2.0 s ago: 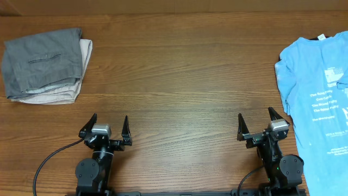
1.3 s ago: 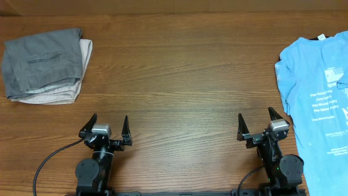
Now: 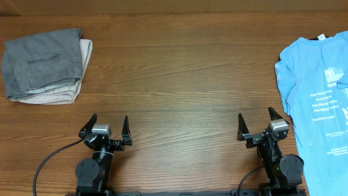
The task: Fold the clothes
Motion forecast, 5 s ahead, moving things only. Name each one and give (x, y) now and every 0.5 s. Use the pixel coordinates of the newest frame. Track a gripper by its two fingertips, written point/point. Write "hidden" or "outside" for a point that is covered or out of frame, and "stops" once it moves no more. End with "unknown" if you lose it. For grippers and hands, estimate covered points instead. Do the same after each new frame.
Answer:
robot's right gripper: (240, 115)/(269, 108) (240, 115)/(268, 108) (240, 115)/(268, 108) (240, 115)/(268, 108) (238, 115)/(267, 108) (247, 115)/(277, 107) (281, 98)/(321, 96) (296, 40)/(336, 49) (311, 57)/(329, 65) (308, 79)/(308, 79) (302, 73)/(310, 78)

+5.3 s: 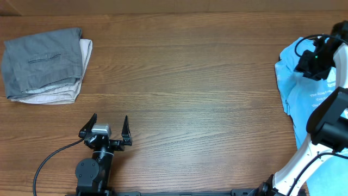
robot's right gripper: (294, 71)/(303, 75) (282, 66)/(291, 69) (275, 79)/(285, 82) (280, 83)/(280, 83) (293, 70)/(293, 70) (312, 87)/(313, 87) (311, 81)/(325, 91) (278, 76)/(294, 86) (272, 83)/(286, 93) (273, 89)/(288, 100) (273, 86)/(287, 97)

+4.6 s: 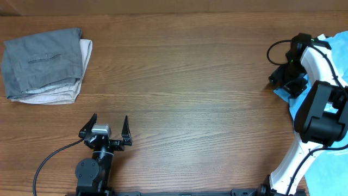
light blue t-shirt: (323, 107) (323, 107) (323, 107) (324, 108) (316, 107) (285, 102) (258, 101) (247, 101) stops
robot's left gripper: (97, 115)/(126, 116) (97, 115)/(126, 116) (97, 115)/(126, 116) (97, 115)/(126, 116) (97, 115)/(126, 116) (97, 115)/(126, 116) (97, 115)/(126, 116) (95, 113)/(125, 115) (99, 112)/(130, 119) (114, 77)/(141, 83) (143, 88)/(164, 93)
robot's right gripper: (274, 86)/(289, 97) (273, 88)/(286, 98) (280, 94)/(280, 94) (294, 59)/(294, 59) (262, 47)/(262, 47) (190, 58)/(190, 58) (163, 78)/(163, 78) (164, 77)/(164, 77) (164, 77)/(164, 77) (170, 73)/(170, 73) (172, 72)/(172, 72)

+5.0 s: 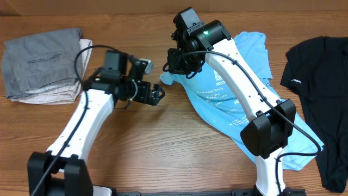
robot's left gripper: (143, 88)/(164, 93) (150, 79)/(172, 86) (151, 78)/(173, 82) (153, 80)/(160, 80) (150, 86)/(155, 84) (153, 92)/(162, 80) (162, 94)/(165, 78) (170, 93)/(172, 76) (169, 94)/(169, 72) (169, 87)/(169, 65) (172, 91)/(173, 69)

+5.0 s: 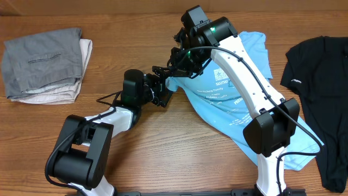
robot's left gripper: (172, 91)/(173, 69) (171, 85)/(172, 72) (154, 77)/(154, 74) (154, 93)/(157, 79) (163, 101)/(168, 82) (165, 90)/(167, 71) (168, 97)/(171, 75) (172, 89)/(172, 71) (169, 85)/(171, 74) (159, 94)/(168, 87) (162, 94)/(176, 91)

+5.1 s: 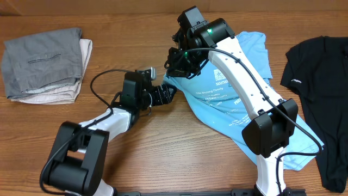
robot's left gripper: (160, 91)/(175, 88) (160, 91)/(174, 88) (157, 90)/(171, 87) (149, 97)/(163, 93) (130, 102)/(141, 92) (129, 104)/(142, 94) (128, 105)/(143, 96) (128, 105)/(144, 98) (135, 108)/(148, 102) (144, 106)/(144, 106) (163, 96)/(163, 96)
robot's right gripper: (168, 75)/(169, 75) (168, 75)/(169, 75) (168, 75)/(169, 75) (179, 76)/(179, 76) (169, 95)/(172, 95) (164, 102)/(169, 102) (167, 99)/(173, 99) (162, 99)/(168, 100) (150, 97)/(156, 97) (171, 77)/(180, 79) (203, 66)/(225, 77)

